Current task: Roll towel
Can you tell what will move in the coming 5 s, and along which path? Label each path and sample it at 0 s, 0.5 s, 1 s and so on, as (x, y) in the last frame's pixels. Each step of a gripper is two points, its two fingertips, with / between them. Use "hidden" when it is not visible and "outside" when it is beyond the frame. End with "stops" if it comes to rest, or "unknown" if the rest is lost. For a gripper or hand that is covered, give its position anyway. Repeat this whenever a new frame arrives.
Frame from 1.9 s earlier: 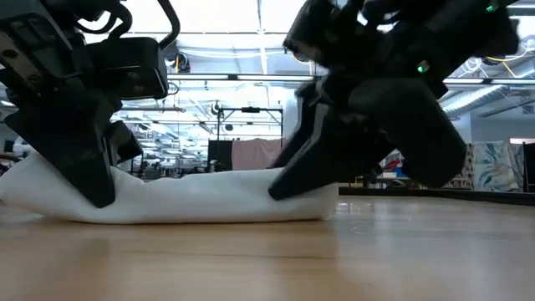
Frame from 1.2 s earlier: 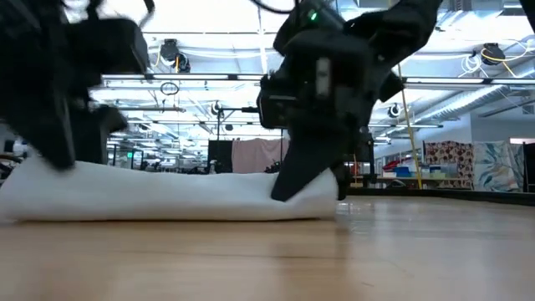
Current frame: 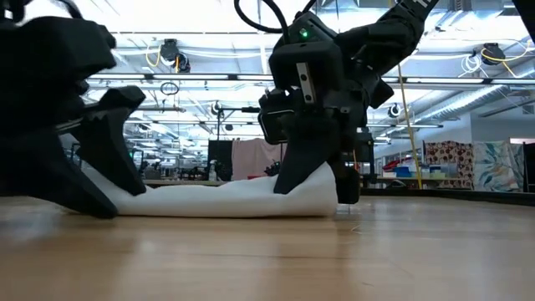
white rolled towel: (197, 196) (211, 196) (201, 194) (190, 190) (189, 186) (191, 185) (194, 185) (201, 189) (207, 193) (214, 197) (215, 197)
robot's left gripper: (140, 201)/(114, 223) (141, 222)/(125, 234) (131, 200)/(128, 201) (111, 208)/(108, 207) (103, 192)/(100, 190) (126, 179)/(124, 176) (120, 171)/(118, 168) (130, 183)/(127, 179) (141, 167)/(125, 145) (131, 145)/(103, 138) (143, 158)/(122, 166)
robot's right gripper: (279, 196)/(280, 197) (281, 191)/(283, 198) (301, 134)/(296, 145) (266, 146)/(264, 142) (232, 174)/(229, 167) (282, 117)/(277, 113) (270, 146)/(276, 151) (270, 199)/(272, 200) (279, 213)/(279, 213) (282, 219)/(283, 220) (284, 225)/(285, 226)

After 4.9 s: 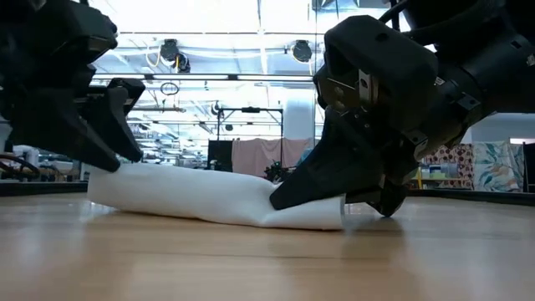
white rolled towel: (215, 197) (214, 198) (217, 201) (208, 198) (199, 196) (192, 195) (191, 201) (183, 200) (177, 199) (176, 203) (174, 209)
robot's left gripper: (139, 158)/(117, 166) (134, 175)/(80, 207) (137, 201)/(110, 222) (128, 187)/(124, 187) (111, 173)/(110, 172) (96, 193)/(94, 191) (99, 197)/(98, 195) (97, 199)/(88, 187) (66, 165)/(46, 146) (152, 88)/(130, 73) (116, 198)/(95, 200)
robot's right gripper: (285, 225)/(286, 226) (284, 226)/(285, 227) (286, 230)/(286, 230) (290, 193)/(293, 197) (340, 135)/(331, 135) (251, 128)/(261, 131) (218, 149)/(218, 149) (223, 222)/(223, 222) stops

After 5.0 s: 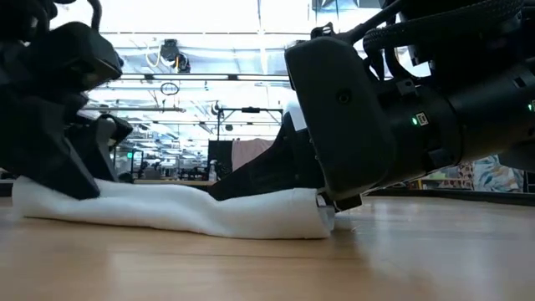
robot's left gripper: (116, 198)/(95, 200) (134, 114)/(112, 103) (111, 194)/(104, 193) (131, 82)/(125, 79) (194, 43)/(191, 41) (202, 79)/(201, 78) (170, 97)/(168, 96) (151, 94)/(149, 93) (138, 100)/(136, 98) (129, 95)/(127, 94) (132, 85)/(130, 84)
robot's right gripper: (222, 222)/(222, 222) (213, 148)/(213, 148) (174, 154)/(174, 154) (176, 103)/(176, 103) (319, 67)/(319, 67) (389, 107)/(389, 107) (415, 130)/(415, 130) (404, 123)/(404, 123) (415, 104)/(415, 104) (424, 72)/(424, 72) (424, 85)/(424, 85)

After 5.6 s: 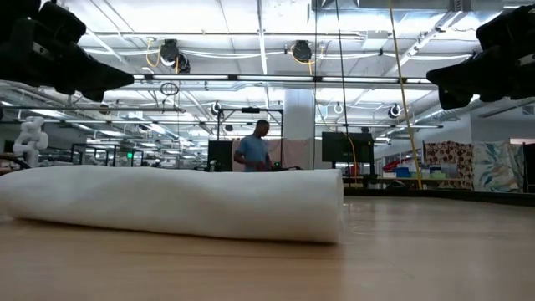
robot's left gripper: (131, 83)/(129, 82) (131, 67)/(129, 65) (137, 75)/(136, 74) (138, 79)/(138, 79) (135, 76)/(135, 76) stops

